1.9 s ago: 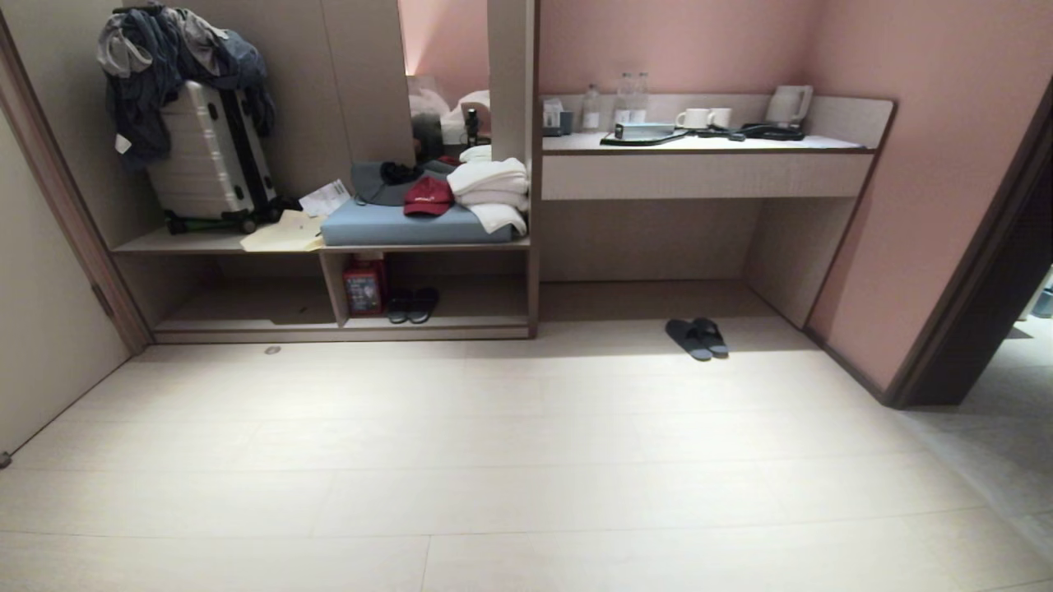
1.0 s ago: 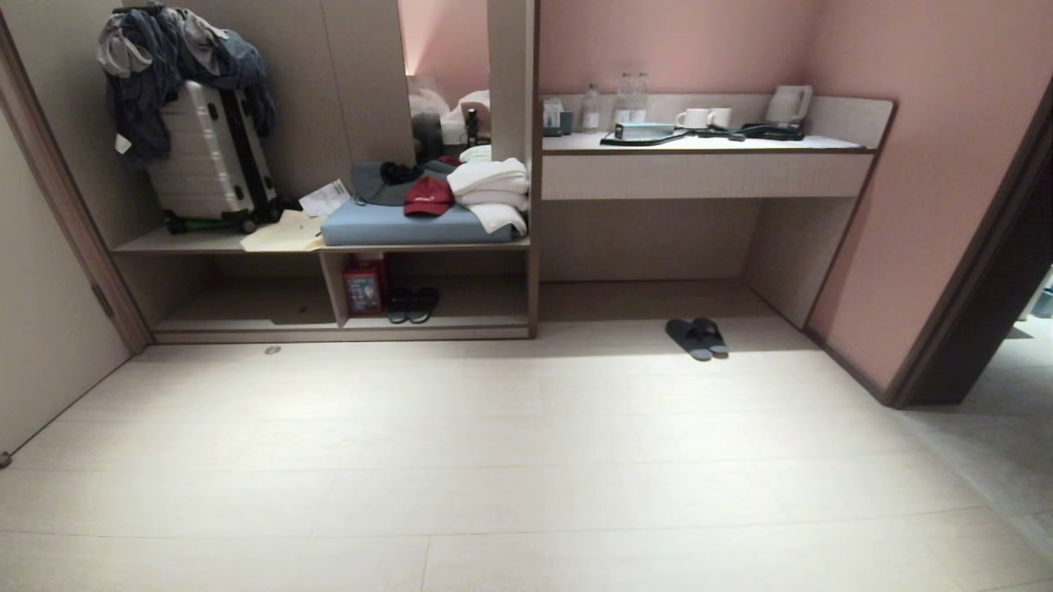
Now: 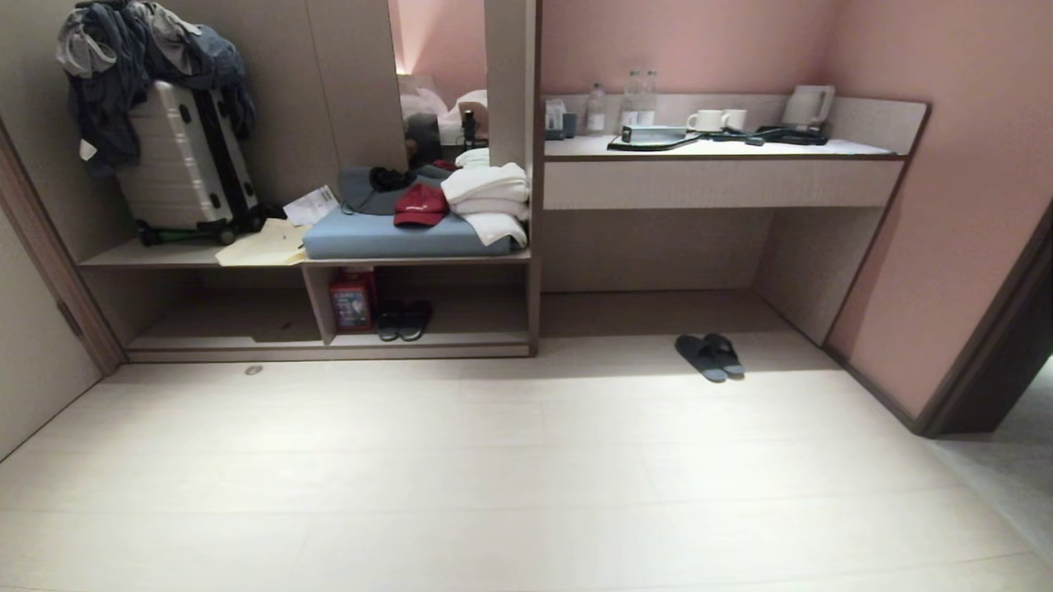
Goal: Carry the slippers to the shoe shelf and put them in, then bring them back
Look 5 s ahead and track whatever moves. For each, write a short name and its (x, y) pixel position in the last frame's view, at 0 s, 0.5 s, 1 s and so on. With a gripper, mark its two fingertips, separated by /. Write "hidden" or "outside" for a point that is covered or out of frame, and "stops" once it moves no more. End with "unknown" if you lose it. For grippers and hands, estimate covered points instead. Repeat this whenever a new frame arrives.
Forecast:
pair of dark gray slippers: (709, 355) (721, 372) (734, 389) (748, 410) (764, 433) (783, 458) (803, 487) (812, 504) (806, 506) (777, 509) (742, 511)

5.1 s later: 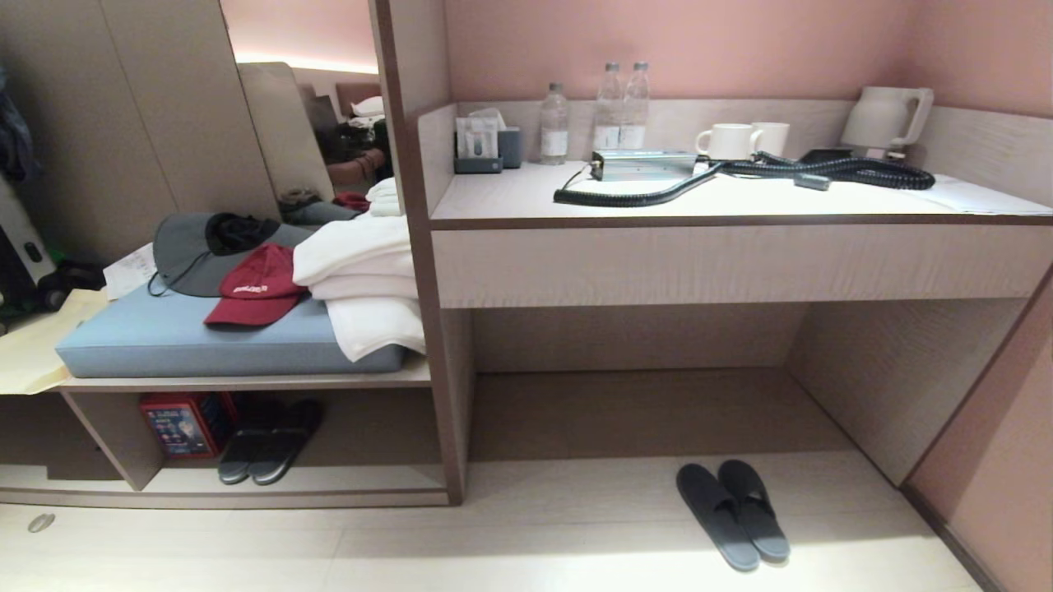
pair of dark gray slippers: (732, 511) (695, 513) (661, 515) (644, 517) (637, 508) (637, 488) (639, 464) (642, 439) (647, 414) (652, 390) (660, 367)

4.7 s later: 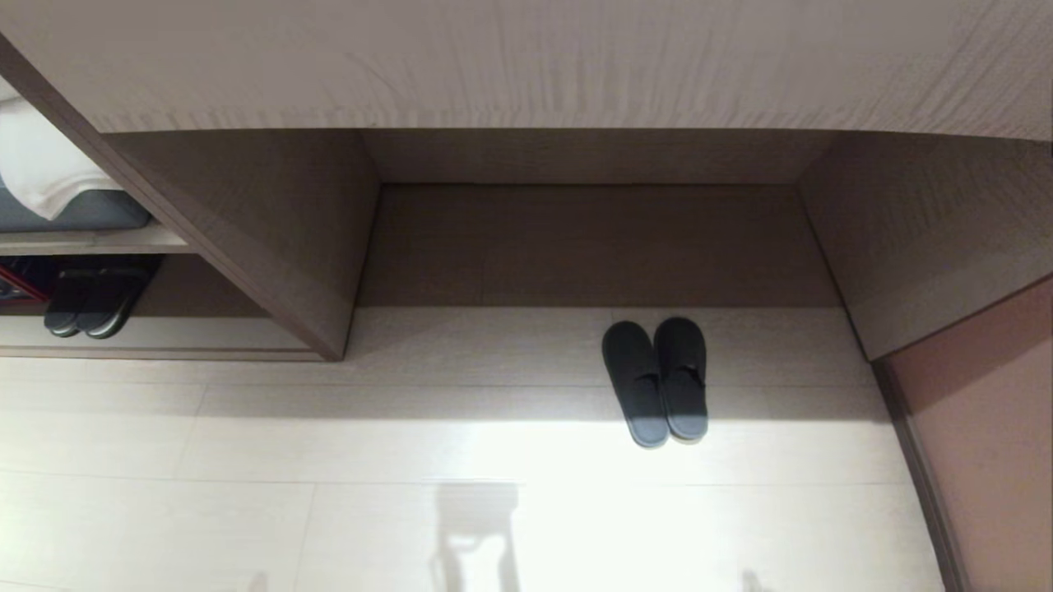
pair of dark gray slippers: (655, 380) (664, 355) (675, 331) (688, 306) (707, 280) (731, 250) (754, 225) (763, 217) stops
robot's right gripper: outside outside outside outside outside outside outside outside (922, 401)/(926, 400) (767, 289)/(818, 278) (744, 257)/(814, 247)

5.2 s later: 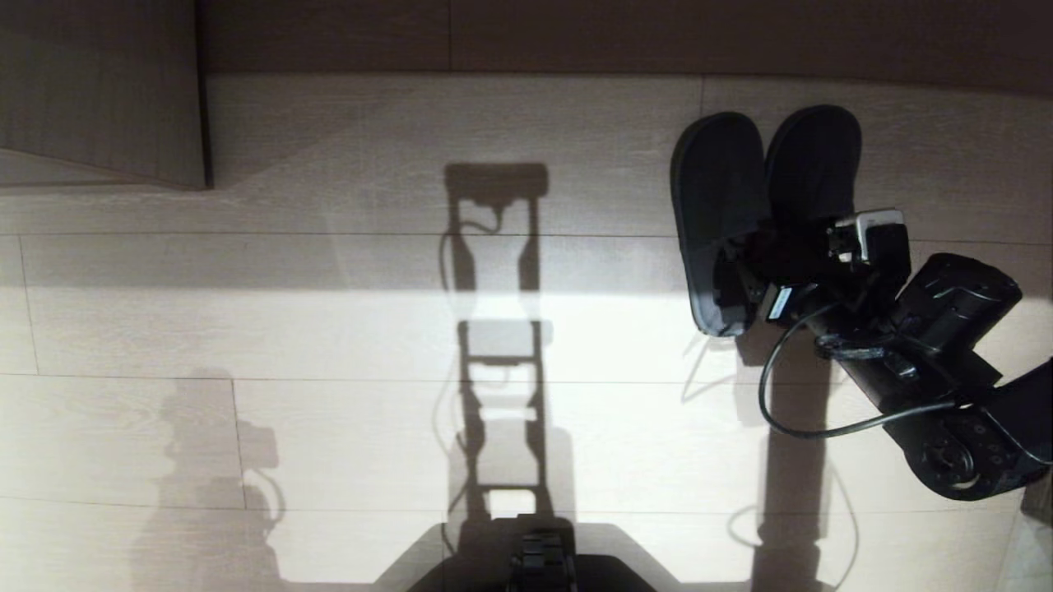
pair of dark gray slippers: (763, 217) (764, 216) (765, 209) (771, 206) (785, 220) hidden hidden hidden (1014, 571) stops
robot's right gripper: (740, 251)/(814, 242) (729, 215)/(806, 211) (735, 180)/(790, 179) (757, 177)/(760, 177) (771, 185)/(775, 185) (941, 152)/(945, 152) outside outside outside stops

